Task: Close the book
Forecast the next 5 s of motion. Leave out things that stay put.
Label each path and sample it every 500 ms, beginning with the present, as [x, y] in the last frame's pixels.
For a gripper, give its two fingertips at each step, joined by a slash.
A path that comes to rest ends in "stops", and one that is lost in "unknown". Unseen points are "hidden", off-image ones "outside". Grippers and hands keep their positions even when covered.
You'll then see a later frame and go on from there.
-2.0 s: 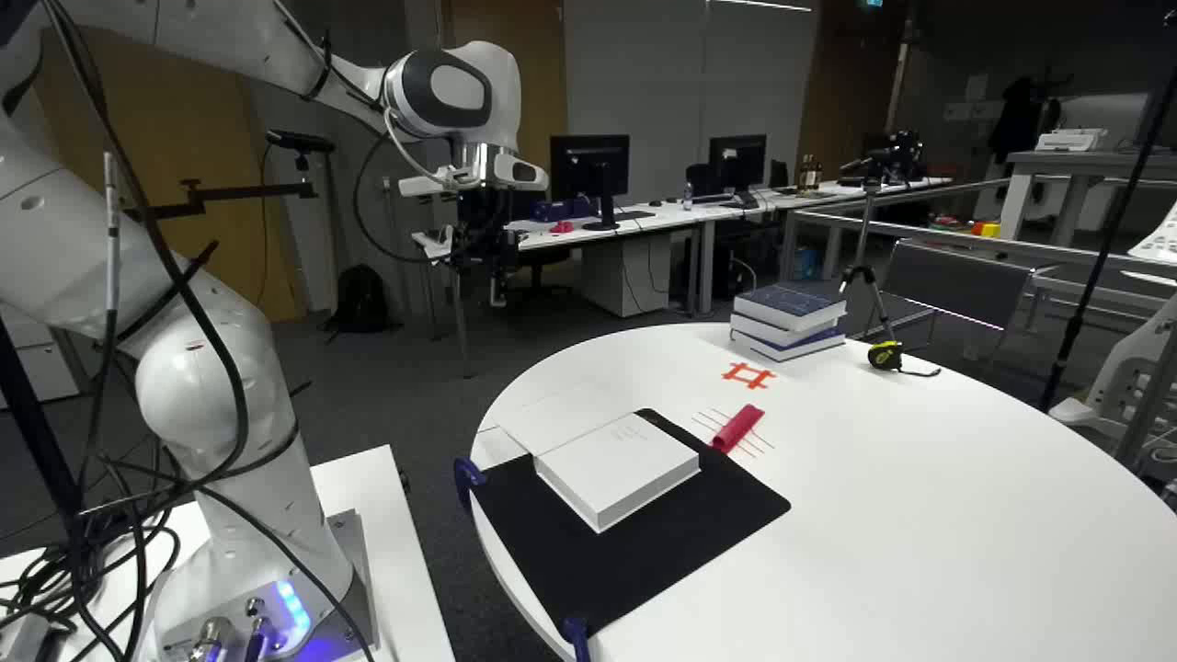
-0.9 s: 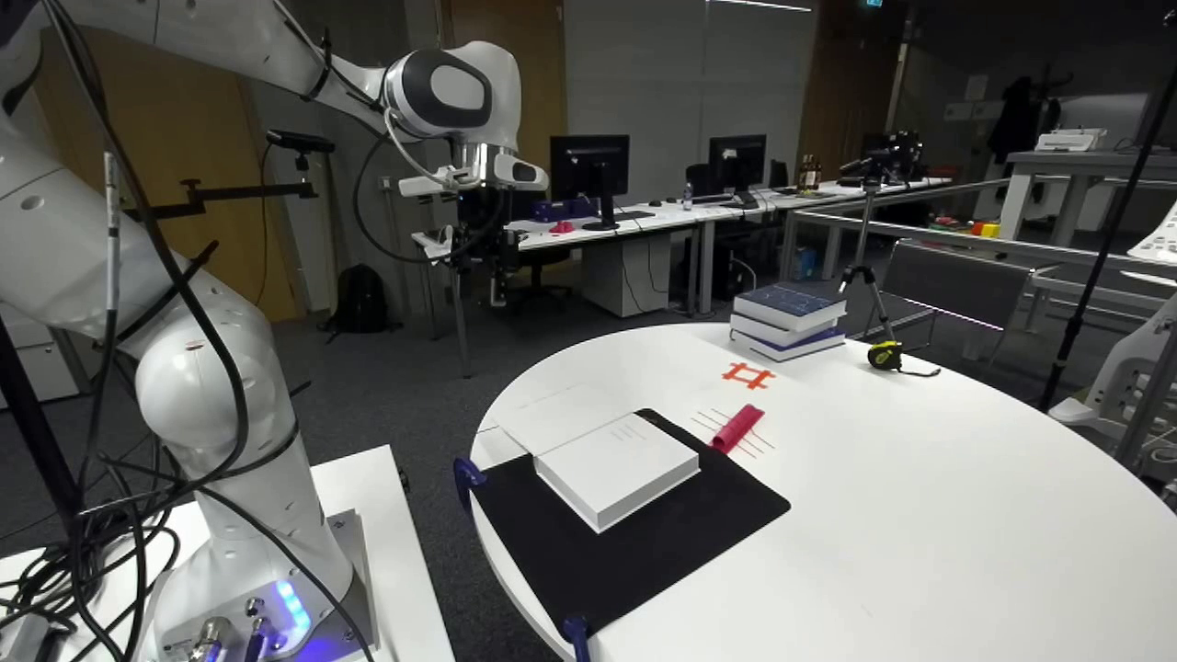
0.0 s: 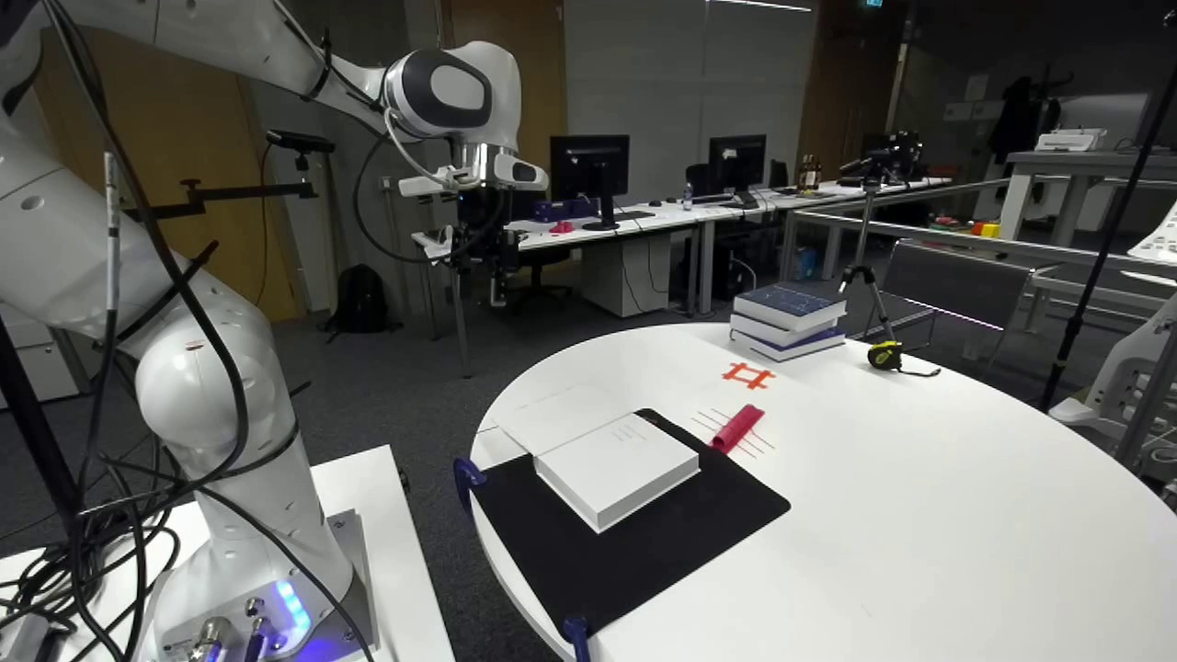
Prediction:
gripper: [500, 306]/[468, 300] [500, 306]/[468, 300] [500, 306]/[468, 300] [507, 319]/[473, 312] [529, 378]/[487, 374] [516, 400]/[470, 404] [518, 399]/[468, 403] [524, 395]/[473, 402] [539, 378]/[490, 390] [558, 350]/[517, 373] [548, 386]/[509, 410]

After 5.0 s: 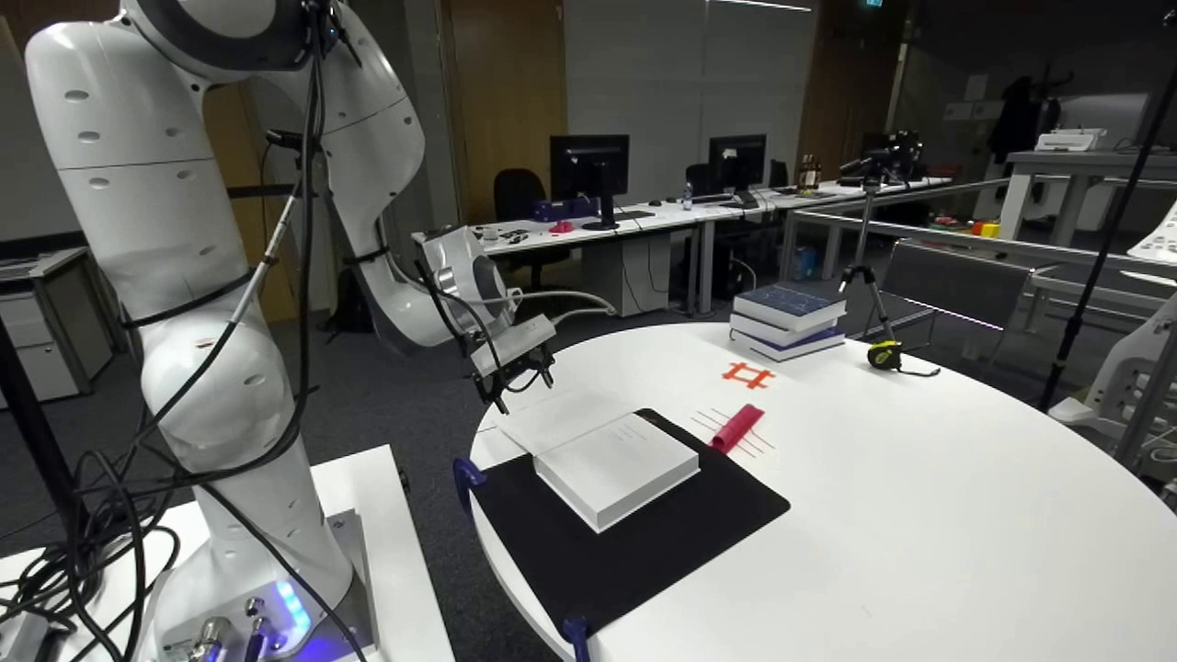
gripper: [548, 386]/[509, 410] [528, 414]/[489, 441] [512, 423]/[475, 454] [503, 414]/[470, 447] [508, 405]/[479, 440] [518, 392]/[491, 427] [525, 389]/[500, 424] [529, 405]/[502, 439] [534, 400]/[508, 435] [539, 400]/[515, 435] [535, 380]/[515, 416]

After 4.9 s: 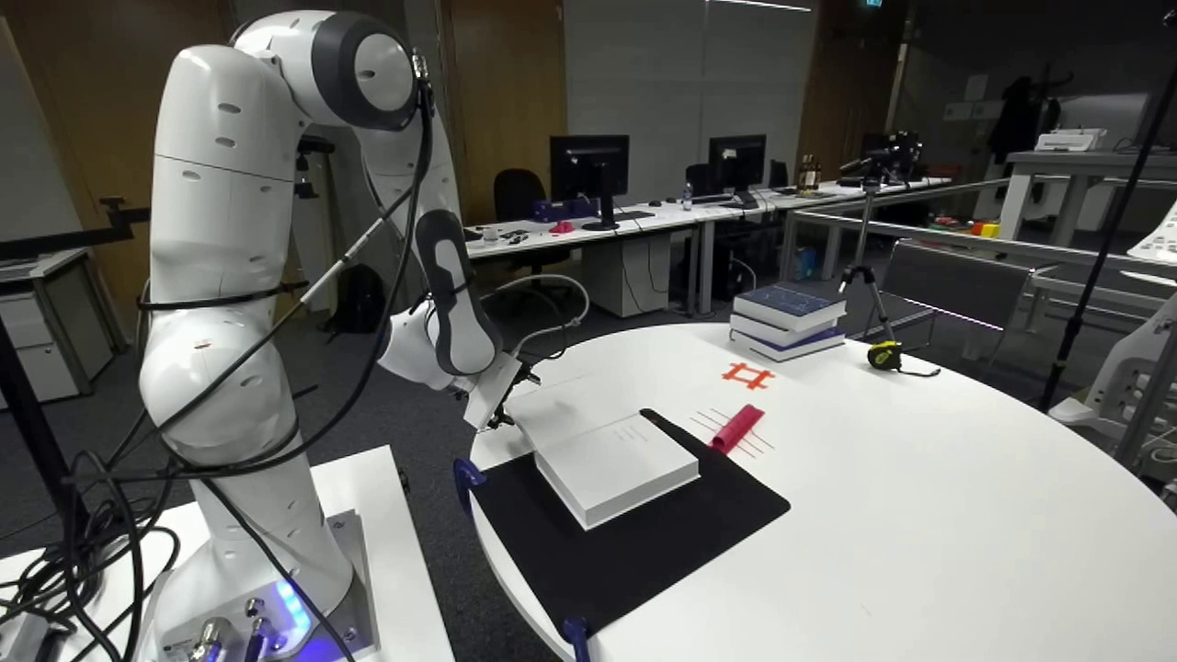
white hardcover book: [601, 451] [601, 444] [606, 437] [607, 434] [608, 432] [609, 431] [611, 435] [616, 453] [620, 467] stops
gripper: [536, 383]/[515, 419] [538, 368]/[518, 402] [558, 362]/[537, 391] [572, 368]/[549, 392] [572, 365]/[550, 387] [572, 351]/[549, 371] [581, 343]/[558, 363] [589, 340]/[564, 360] [578, 348]/[550, 361] [558, 319]/[529, 325] [542, 280]/[513, 281]

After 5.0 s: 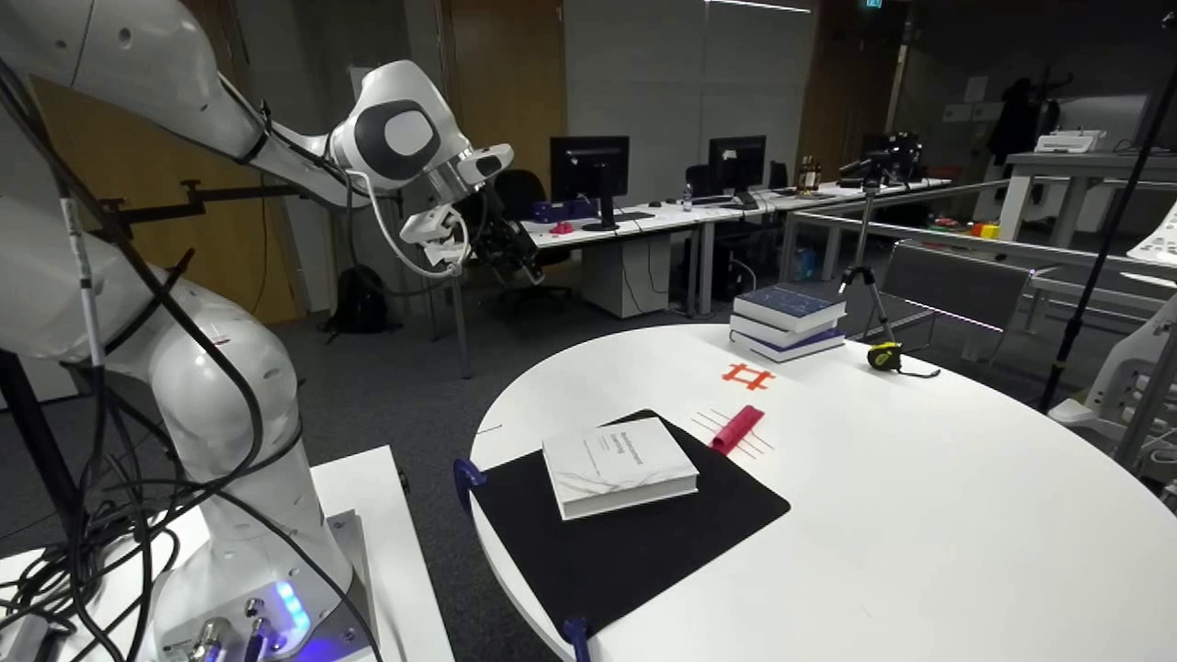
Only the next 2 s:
gripper: [542, 280]/[513, 281] [536, 258]/[508, 256] [536, 248]/[509, 245] stops

